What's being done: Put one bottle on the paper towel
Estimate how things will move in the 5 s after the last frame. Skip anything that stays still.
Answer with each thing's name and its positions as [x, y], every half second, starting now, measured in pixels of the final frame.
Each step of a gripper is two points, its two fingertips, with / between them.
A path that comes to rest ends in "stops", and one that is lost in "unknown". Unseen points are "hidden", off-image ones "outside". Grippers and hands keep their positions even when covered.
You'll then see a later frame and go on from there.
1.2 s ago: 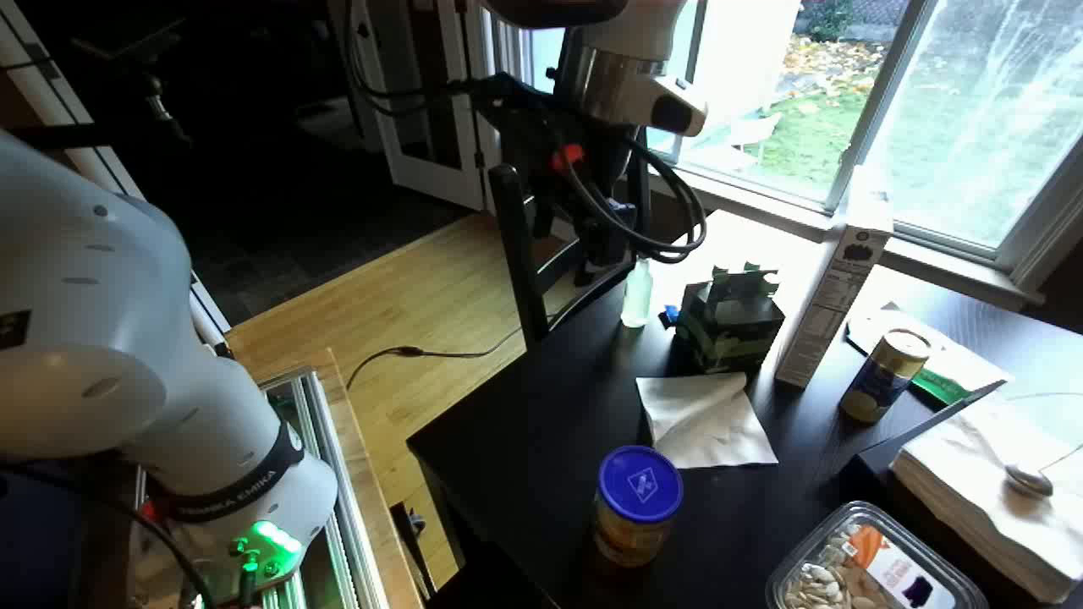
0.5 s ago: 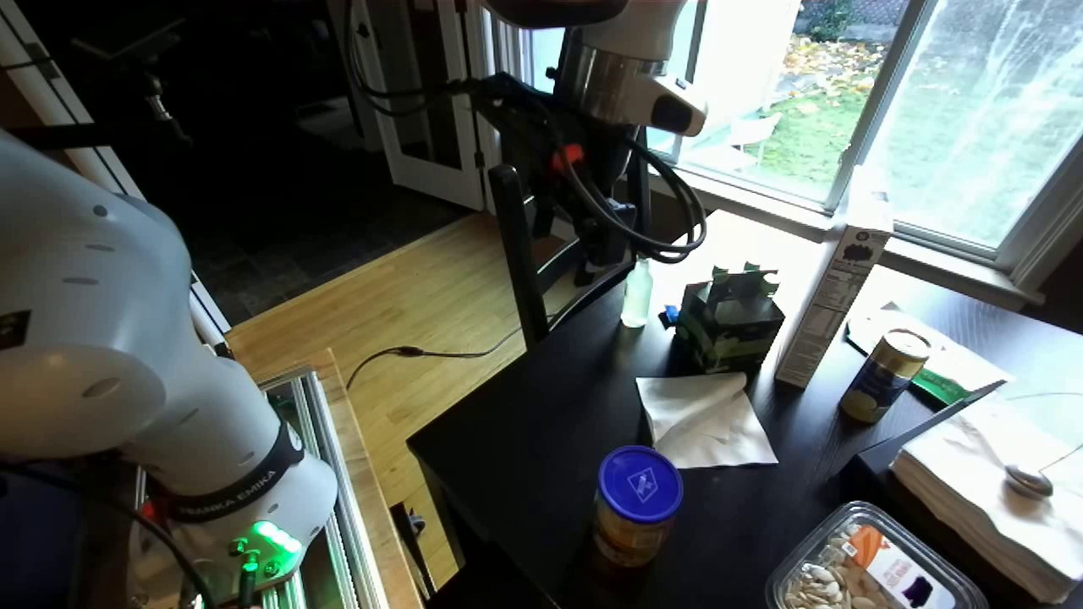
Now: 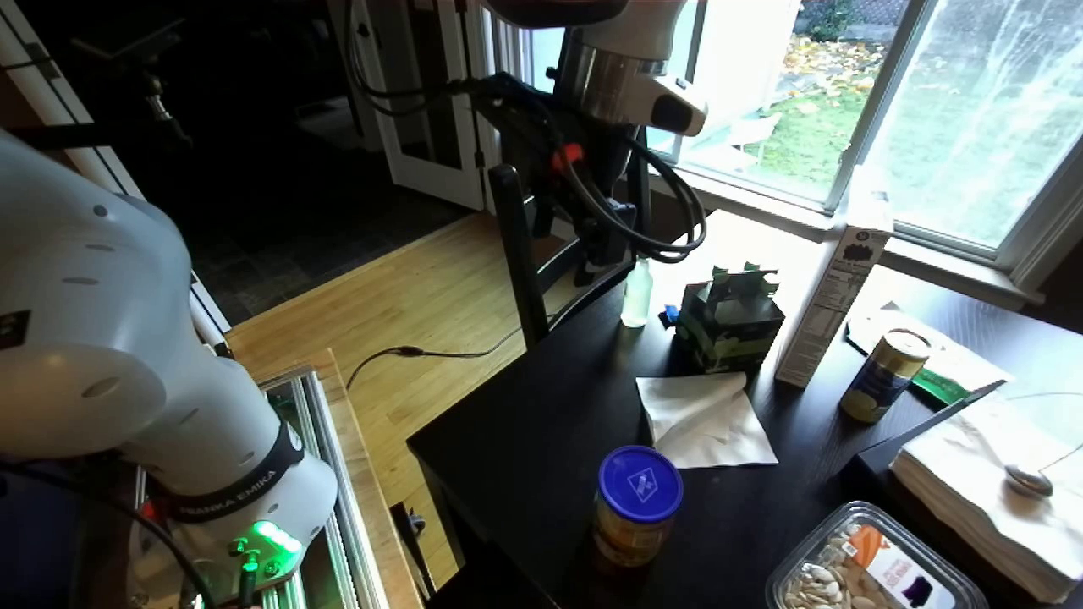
small clear bottle with green cap: [638, 291] [638, 291] [638, 291] [638, 291] [638, 291] [639, 290] [641, 289] [642, 289] [637, 285] [647, 277] [680, 288]
gripper: [584, 284]/[545, 241] [596, 271]/[551, 240] [652, 247]/[602, 228] [668, 258]/[620, 240] [662, 263]/[619, 247] [652, 258]/[630, 251] [657, 256]/[638, 251] [664, 256]/[639, 250] [653, 255]/[638, 251] [660, 234]/[644, 228] [704, 241]/[688, 232]

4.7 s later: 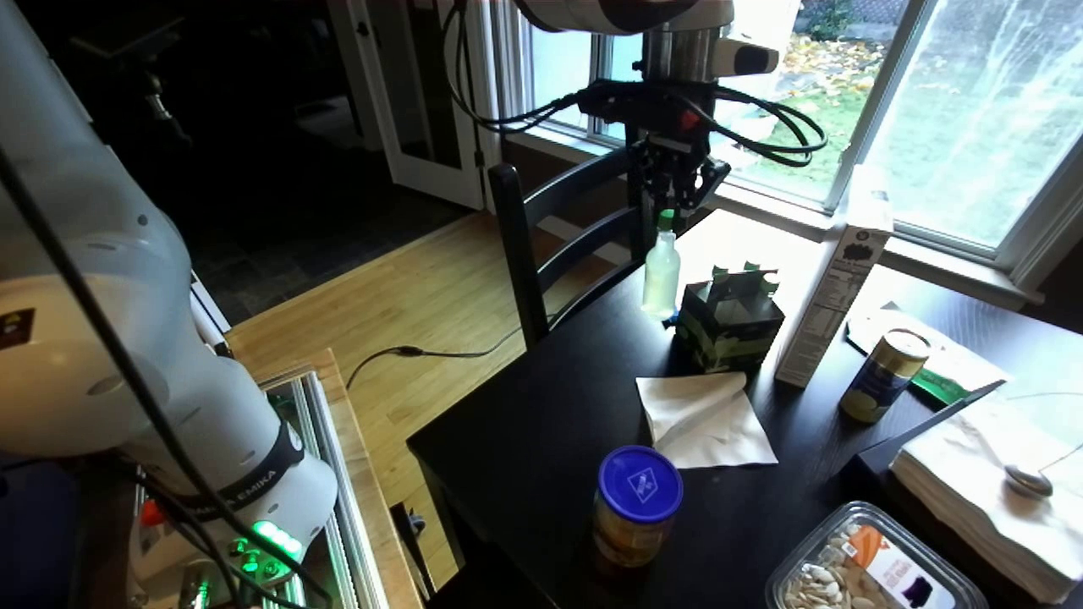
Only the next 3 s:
small clear bottle with green cap: [662, 272] [696, 301] [704, 348] [723, 376] stops
gripper: [680, 232]/[664, 225] [721, 259]/[705, 249] [731, 315]/[716, 301] [747, 350]/[734, 335] [745, 360]/[732, 346] [753, 360]/[732, 338] [750, 328]/[708, 290]

